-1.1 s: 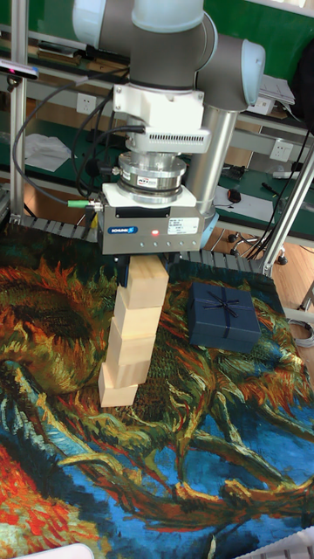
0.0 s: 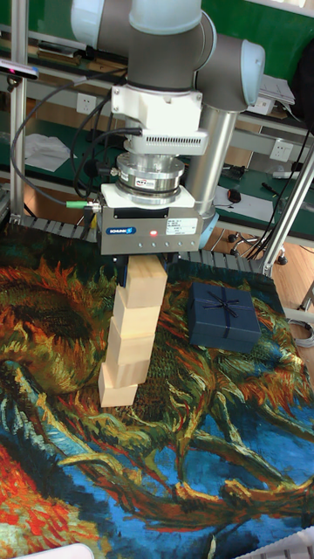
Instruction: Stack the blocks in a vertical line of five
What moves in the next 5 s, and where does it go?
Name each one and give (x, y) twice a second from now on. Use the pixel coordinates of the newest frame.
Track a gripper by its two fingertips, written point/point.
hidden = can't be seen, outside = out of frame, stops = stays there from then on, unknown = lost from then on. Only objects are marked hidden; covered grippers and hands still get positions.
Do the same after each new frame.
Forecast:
robot gripper: (123, 287)/(162, 285) (121, 288)/(170, 284) (117, 287)/(174, 281) (113, 281)/(173, 274) (108, 275)/(172, 268) (79, 298)/(132, 295) (49, 321)/(91, 322) (25, 340)/(57, 343) (25, 343)/(48, 346) (24, 347)/(39, 348) (24, 349)/(32, 350)

